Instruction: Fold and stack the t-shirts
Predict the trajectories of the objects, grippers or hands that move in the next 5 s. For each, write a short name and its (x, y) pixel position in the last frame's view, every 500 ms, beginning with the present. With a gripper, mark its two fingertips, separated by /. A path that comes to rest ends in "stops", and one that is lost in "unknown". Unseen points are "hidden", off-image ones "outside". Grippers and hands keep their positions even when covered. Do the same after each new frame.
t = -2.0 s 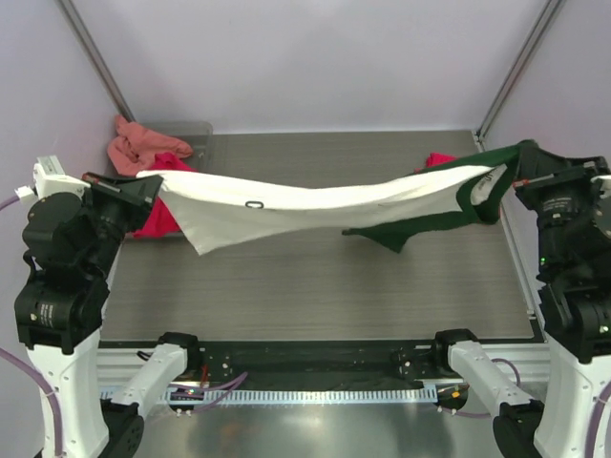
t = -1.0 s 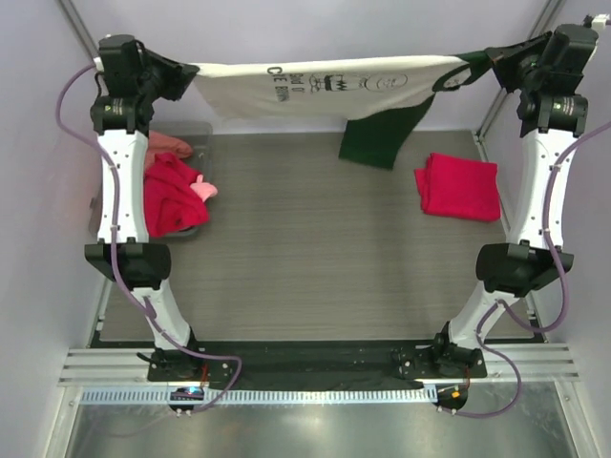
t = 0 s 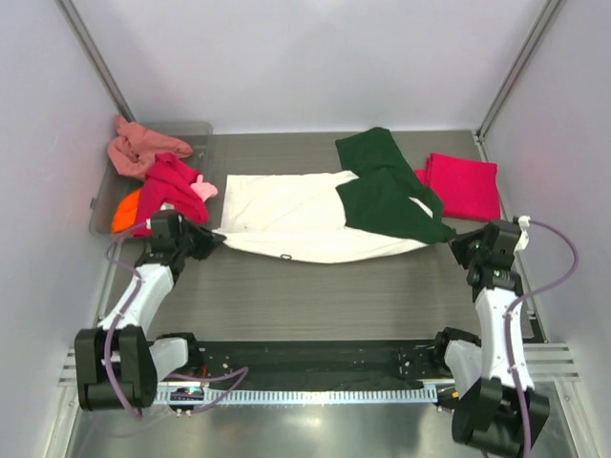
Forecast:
white and green printed t-shirt: (337, 208) (337, 229) stops
robot's left gripper: (223, 237)/(223, 237) (207, 288)/(219, 264) (201, 243)/(219, 220) (223, 192)/(245, 174) (244, 173)/(267, 160) (242, 180)/(266, 171) (234, 181)/(257, 172) (230, 182)/(249, 175) (229, 188)/(240, 184) (233, 185)/(234, 185) (236, 188)/(236, 188)
robot's right gripper: (449, 239)/(449, 239) (451, 263)/(460, 287) (449, 217)/(462, 233) (425, 162)/(439, 174) (403, 150)/(416, 159) (387, 139)/(397, 145) (386, 144)/(386, 144) (386, 144)/(386, 144) (386, 145)/(386, 145) (388, 146)/(388, 146) (393, 131)/(393, 131)

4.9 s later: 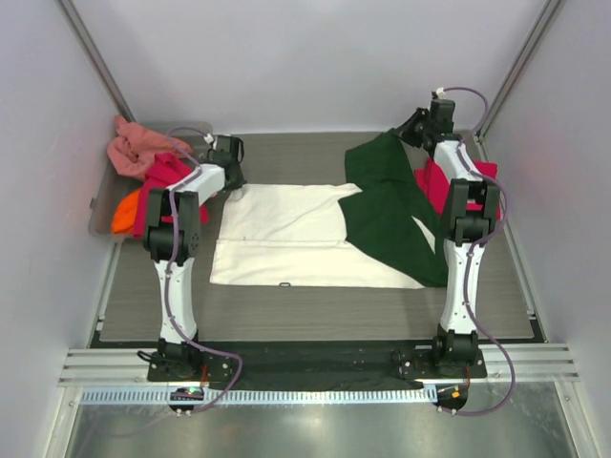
white and green printed t-shirt: (337, 228) (337, 229) (336, 232) (335, 238) (333, 246) (331, 250) stops
robot's left gripper: (236, 187)/(236, 187) (233, 186)/(233, 186) (229, 189)/(229, 189) (225, 191)/(225, 191) (222, 206)/(222, 206) (219, 221)/(220, 221) (206, 231)/(222, 220) (249, 201)/(267, 195) (239, 231)/(249, 226) (237, 232)/(248, 226) (240, 231)/(253, 225)
robot's right gripper: (392, 133)/(392, 133) (396, 138)/(396, 138) (406, 155)/(406, 155) (420, 166)/(420, 166) (431, 209)/(431, 209) (433, 233)/(434, 233) (427, 239)/(443, 250) (396, 241)/(405, 248) (388, 232)/(397, 237) (380, 250)/(381, 251) (376, 247)/(385, 250)

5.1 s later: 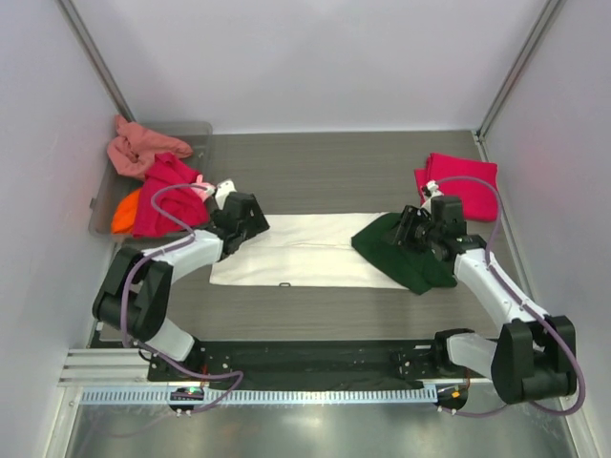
robot's left gripper: (239, 231)/(261, 221) (244, 243)/(270, 229) (249, 240)/(276, 229) (254, 236)/(279, 228) (258, 234)/(283, 227) (263, 235)/(289, 231) (262, 236)/(288, 231) (263, 237)/(289, 232) (263, 237)/(290, 233) (253, 237)/(282, 232) (234, 232)/(265, 224)
robot's right gripper: (383, 238)/(393, 241) (393, 240)/(406, 245) (390, 244)/(391, 245) (374, 255)/(374, 255) (360, 276)/(372, 280) (362, 270)/(376, 274) (335, 282)/(347, 284) (359, 272)/(371, 274) (337, 280)/(352, 280) (394, 273)/(408, 282) (413, 277)/(423, 286)

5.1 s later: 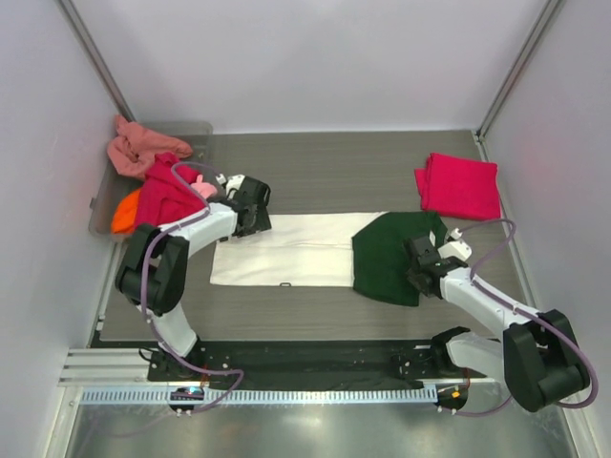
white and green printed t-shirt: (332, 253) (331, 250) (329, 253) (329, 250) (329, 244) (332, 238) (331, 236) (327, 231) stops
robot's left gripper: (229, 235)/(259, 227) (238, 253)/(267, 245) (274, 308)/(307, 309) (278, 321)/(312, 316) (257, 260)/(284, 244) (288, 193)/(305, 180) (302, 174)/(303, 173) (278, 170)/(295, 154) (265, 233)/(288, 223) (271, 317)/(288, 314) (283, 317)/(285, 317)
robot's right gripper: (414, 275)/(423, 284) (409, 241)/(415, 246) (374, 197)/(381, 202) (348, 172)/(357, 176) (347, 161)/(357, 164) (337, 152)/(357, 157) (343, 158)/(365, 163) (348, 208)/(371, 211) (356, 287)/(371, 290) (359, 318)/(368, 321) (364, 325)/(364, 325)

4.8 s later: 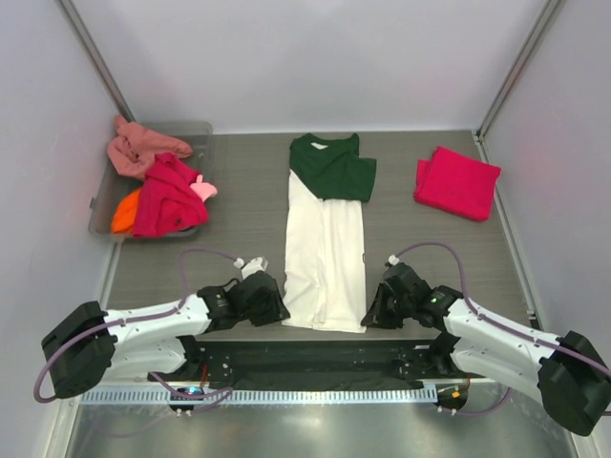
white and green printed t-shirt: (327, 231) (328, 232) (328, 209) (329, 201) (329, 195) (329, 193) (329, 193) (329, 193) (329, 194) (329, 208) (334, 234)
robot's left gripper: (278, 317)/(288, 314) (290, 324)/(290, 324) (292, 270)/(292, 270) (294, 215)/(294, 215) (293, 193)/(293, 193) (280, 204)/(299, 190) (278, 255)/(290, 247) (284, 250)/(293, 244) (292, 247)/(296, 245) (292, 260)/(293, 260) (295, 276)/(295, 276)
robot's right gripper: (363, 324)/(363, 325) (365, 317)/(366, 317) (368, 261)/(368, 261) (364, 213)/(364, 213) (365, 192)/(365, 192) (360, 192)/(380, 202) (364, 250)/(374, 255) (364, 245)/(367, 246) (365, 245)/(365, 245) (368, 254)/(368, 254) (383, 261)/(383, 261)

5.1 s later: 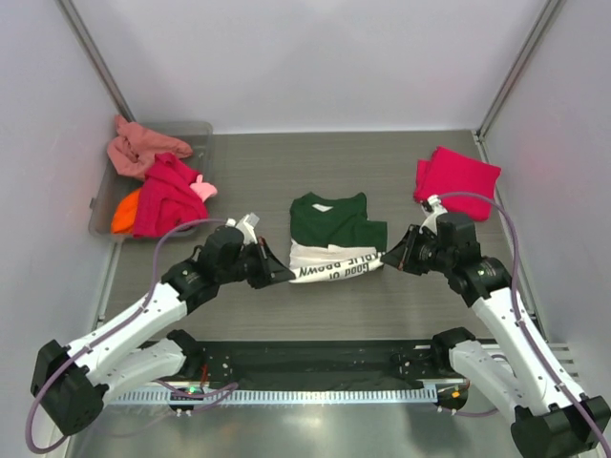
white and green printed t-shirt: (335, 238) (334, 232) (334, 222) (333, 218) (332, 216) (331, 214) (331, 213) (333, 211) (331, 211) (316, 219) (314, 220)
robot's left gripper: (293, 274)/(294, 274) (289, 220)/(289, 220) (293, 197)/(293, 197) (278, 203)/(297, 188) (287, 198)/(298, 190) (293, 194)/(300, 189) (295, 194)/(296, 192) (296, 194)/(303, 188) (297, 198)/(297, 198) (278, 206)/(279, 205) (277, 206)/(278, 205)
robot's right gripper: (383, 258)/(384, 259) (374, 216)/(374, 216) (365, 200)/(366, 200) (352, 190)/(373, 200) (355, 196)/(367, 201) (349, 182)/(364, 189) (359, 194)/(368, 200) (361, 199)/(362, 200) (356, 200)/(356, 200) (394, 196)/(408, 201) (412, 192)/(426, 196)

